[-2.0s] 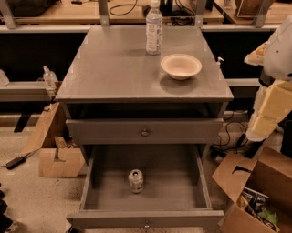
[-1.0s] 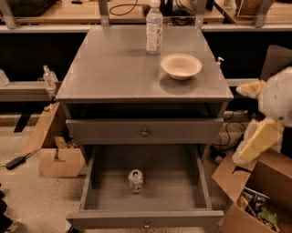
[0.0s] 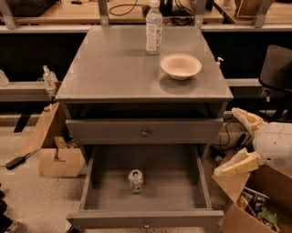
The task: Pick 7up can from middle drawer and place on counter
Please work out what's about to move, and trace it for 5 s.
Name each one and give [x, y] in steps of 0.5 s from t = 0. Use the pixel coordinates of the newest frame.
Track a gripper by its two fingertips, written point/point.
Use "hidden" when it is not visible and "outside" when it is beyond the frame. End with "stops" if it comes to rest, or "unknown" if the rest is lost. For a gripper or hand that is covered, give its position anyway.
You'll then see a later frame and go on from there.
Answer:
robot gripper: [232, 110]/[214, 172] [228, 113]/[210, 174] [203, 127]/[186, 182] [178, 143]/[163, 193] [160, 156]/[147, 203] [151, 156]/[137, 200] [145, 156]/[130, 197] [147, 155]/[133, 195] [151, 155]/[137, 193] [145, 159]/[132, 198] [137, 163]/[126, 197]

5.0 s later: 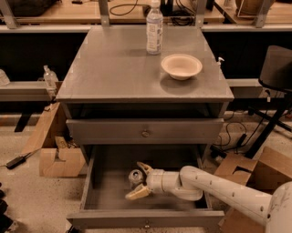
7up can: [136, 181] [134, 183] [134, 183] [132, 182] [131, 178] [131, 167] [128, 146] [123, 110] [117, 82] [115, 83] [119, 73]
robot gripper: [137, 163]/[126, 197] [131, 170]/[125, 187] [130, 171]/[125, 187] [128, 170]/[123, 187] [127, 164]/[121, 183] [126, 151]/[119, 171] [125, 126]/[115, 147] [120, 89]/[107, 109] [114, 60]/[99, 81] [112, 61]/[97, 82] [117, 51]/[102, 70]

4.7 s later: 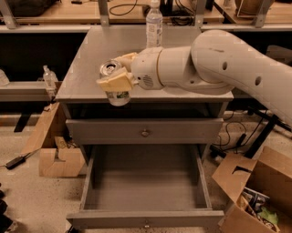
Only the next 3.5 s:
7up can: [115, 83] [121, 68] [122, 54] [119, 46] [111, 47] [104, 56] [101, 59] [100, 59]
robot gripper: [112, 61]/[96, 82] [119, 46]/[104, 63] [122, 33]/[107, 48] [119, 27]/[105, 38] [110, 29]/[97, 39] [101, 38]/[89, 48] [98, 41]/[87, 51] [98, 41]/[87, 51]

